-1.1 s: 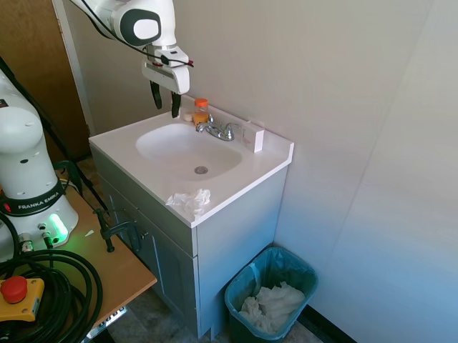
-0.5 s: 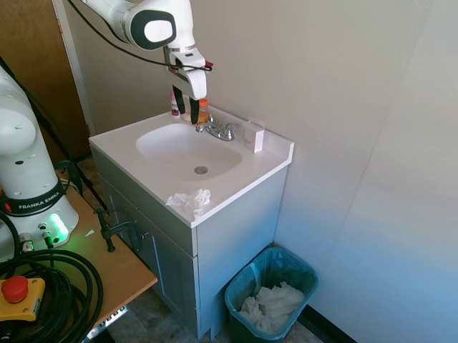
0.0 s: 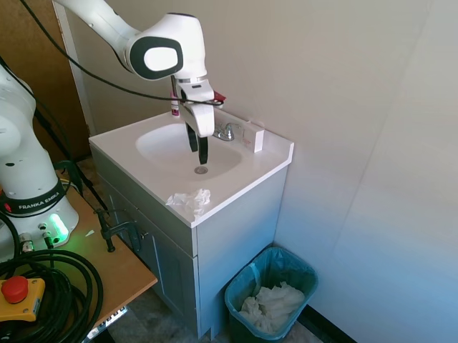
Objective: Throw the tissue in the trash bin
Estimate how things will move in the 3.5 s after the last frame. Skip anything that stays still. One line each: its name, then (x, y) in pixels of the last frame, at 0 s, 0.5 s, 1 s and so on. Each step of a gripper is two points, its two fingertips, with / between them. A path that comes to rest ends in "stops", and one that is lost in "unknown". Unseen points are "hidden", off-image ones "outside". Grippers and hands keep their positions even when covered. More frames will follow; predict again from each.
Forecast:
crumpled white tissue: (190, 202) (190, 202) (192, 200) (192, 196) (201, 189) (228, 179) (263, 201) (286, 215)
robot gripper: (195, 152)/(203, 164) (191, 182)/(197, 198) (194, 192)/(201, 209) (197, 197)/(201, 205) (207, 192)/(208, 195) (234, 180)/(236, 184) (267, 201)/(269, 205) (289, 215)/(291, 219)

